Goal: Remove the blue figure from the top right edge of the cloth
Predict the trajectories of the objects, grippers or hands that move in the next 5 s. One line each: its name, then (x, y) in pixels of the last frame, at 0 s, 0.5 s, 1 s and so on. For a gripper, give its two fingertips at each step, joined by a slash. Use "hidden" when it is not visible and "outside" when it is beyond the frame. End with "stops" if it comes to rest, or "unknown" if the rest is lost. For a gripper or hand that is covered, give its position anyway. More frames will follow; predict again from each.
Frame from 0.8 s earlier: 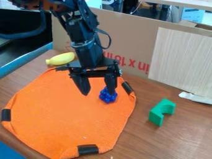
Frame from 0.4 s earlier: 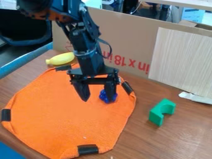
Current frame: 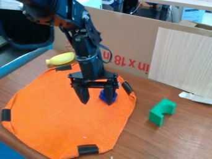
blue toy grape cluster: (108, 95) (108, 95) (108, 95) (108, 95) (108, 95) (107, 94) (110, 92) (120, 90) (136, 103) (144, 122) (153, 142)
black robot gripper: (85, 104)/(109, 105) (86, 101)/(110, 101) (88, 97)/(111, 98) (91, 97)/(113, 97) (94, 95)/(116, 95) (96, 95)/(115, 95) (101, 93)/(117, 93) (110, 91)/(128, 91) (125, 102)/(145, 104) (132, 119)/(155, 124) (138, 135)/(165, 144)

